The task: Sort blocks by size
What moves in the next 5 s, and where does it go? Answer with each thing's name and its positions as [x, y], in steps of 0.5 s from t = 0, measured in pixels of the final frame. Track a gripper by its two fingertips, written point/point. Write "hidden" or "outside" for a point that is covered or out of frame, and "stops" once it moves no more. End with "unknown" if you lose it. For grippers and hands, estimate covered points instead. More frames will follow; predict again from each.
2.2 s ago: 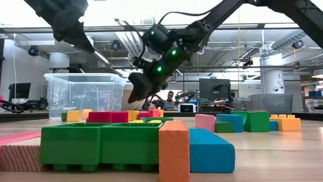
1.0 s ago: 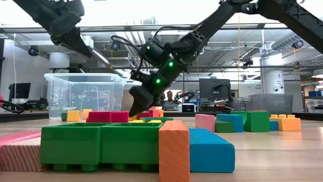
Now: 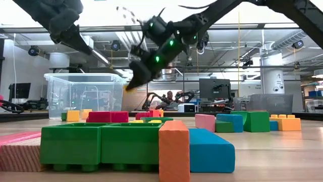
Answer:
small yellow block: [129, 88] [115, 66] [106, 89] [103, 112] stops
green plastic brick: [157, 123] [157, 123] [157, 123] [157, 123] [157, 123] [157, 123] [157, 123] [157, 123] [156, 123] [146, 102] [128, 56]
left gripper: [90, 55]/[92, 53] [86, 43]/[88, 41] [82, 41]/[84, 38] [82, 48]/[84, 45] [84, 51]/[87, 49] [90, 48]/[93, 45] [94, 43]/[97, 40] [95, 44]/[98, 41] [96, 46]/[98, 43] [96, 44]/[99, 41] [93, 28]/[95, 26]
right gripper: [126, 90]/[128, 88] [112, 65]/[115, 64] [107, 56]/[111, 55] [127, 57]/[128, 55] [157, 56]/[155, 53] [163, 74]/[159, 71] [161, 110]/[152, 106] [161, 126]/[150, 121] [160, 126]/[150, 121] [148, 107]/[142, 103] [127, 62]/[124, 57]

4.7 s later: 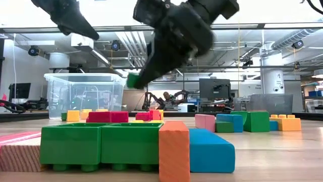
green plastic brick: [136, 81] [122, 40] [113, 45] [104, 61] hidden hidden hidden hidden hidden hidden hidden
left gripper: [97, 40]/[99, 37] [90, 20]/[92, 18] [87, 17]/[89, 15] [85, 19]/[87, 16] [85, 19]/[87, 17] [86, 41]/[89, 38] [92, 43]/[95, 40] [105, 53]/[108, 51] [116, 75]/[120, 73] [120, 102]/[125, 101] [115, 108]/[124, 108]
right gripper: [137, 88]/[134, 83] [120, 44]/[118, 40] [112, 48]/[108, 44] [105, 65]/[100, 60] [129, 40]/[124, 33] [142, 22]/[140, 19] [205, 18]/[202, 16] [196, 33]/[195, 26] [180, 44]/[178, 36] [177, 51]/[174, 46] [178, 53]/[174, 48]

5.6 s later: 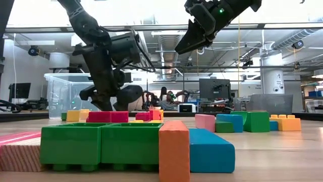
small orange block: hidden hidden [106, 61] [80, 97] [75, 110] stops
pink wooden block: [205, 123] [205, 123] [205, 123] [205, 123] [205, 123] [205, 123] [204, 123] [197, 123] [187, 126] stops
left gripper: [110, 116]/[123, 116] [111, 116]/[120, 116] [109, 64]/[113, 63] [86, 63]/[94, 64] [97, 58]/[103, 59] [112, 53]/[115, 52] [113, 53]/[116, 52] [114, 54]/[117, 52] [114, 54]/[117, 52] [112, 54]/[115, 53] [110, 55]/[113, 54]
right gripper: [179, 54]/[175, 50] [180, 56]/[177, 52] [181, 60]/[178, 55] [180, 60]/[176, 55] [187, 76]/[183, 72] [197, 95]/[195, 92] [211, 107]/[208, 104] [197, 113]/[194, 111] [183, 104]/[180, 101] [179, 107]/[170, 106] [197, 108]/[179, 107]

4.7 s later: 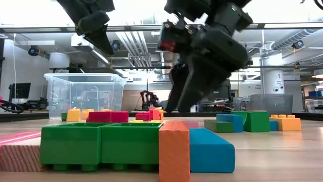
left gripper: [111, 55]/[114, 54] [110, 56]/[113, 54] [110, 56]/[113, 54] [110, 56]/[112, 54] [109, 56]/[112, 54] [109, 56]/[111, 54] [106, 59]/[109, 57] [101, 66]/[104, 64] [94, 69]/[98, 67] [88, 72]/[92, 70] [53, 74]/[58, 72]
right gripper: [181, 112]/[167, 112] [207, 105]/[187, 104] [208, 124]/[197, 121] [186, 124]/[181, 121] [175, 122]/[166, 120] [179, 128]/[164, 125] [175, 122]/[166, 119] [181, 90]/[178, 88] [196, 88]/[191, 88] [212, 86]/[204, 87] [201, 84]/[199, 83]

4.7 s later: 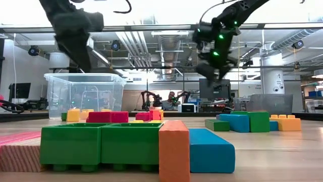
small red block: hidden hidden hidden hidden hidden hidden hidden hidden hidden [76, 58] [77, 83]
left gripper: [86, 73]/[90, 71] [32, 74]/[37, 73] [2, 72]/[9, 71] [0, 94]/[0, 93] [0, 113]/[0, 111] [0, 120]/[0, 118] [0, 123]/[0, 121] [0, 115]/[0, 113] [31, 83]/[33, 81] [76, 57]/[83, 56] [73, 62]/[82, 65]
right gripper: [218, 85]/[209, 87] [190, 83]/[192, 81] [187, 91]/[190, 89] [186, 91]/[190, 89] [185, 90]/[189, 89] [185, 91]/[189, 90] [186, 93]/[189, 91] [187, 94]/[191, 92] [188, 95]/[191, 93] [186, 94]/[189, 93] [183, 92]/[187, 90]

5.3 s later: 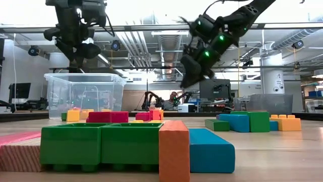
dark green wooden block: [218, 125] [218, 125] [218, 125] [218, 125] [218, 125] [218, 125] [204, 125] [184, 126] [184, 126] [182, 126] [179, 126]
left gripper: [70, 62]/[81, 67] [85, 61]/[89, 63] [85, 56]/[89, 57] [86, 52]/[89, 51] [86, 51]/[89, 49] stops
right gripper: [181, 88]/[184, 87] [188, 80]/[186, 78] [198, 90]/[196, 88] [208, 100]/[206, 98] [209, 113]/[206, 111] [213, 117]/[210, 115] [199, 115]/[196, 112] [178, 105]/[172, 102] [186, 105]/[169, 101] [190, 117]/[166, 112] [193, 129]/[169, 125]

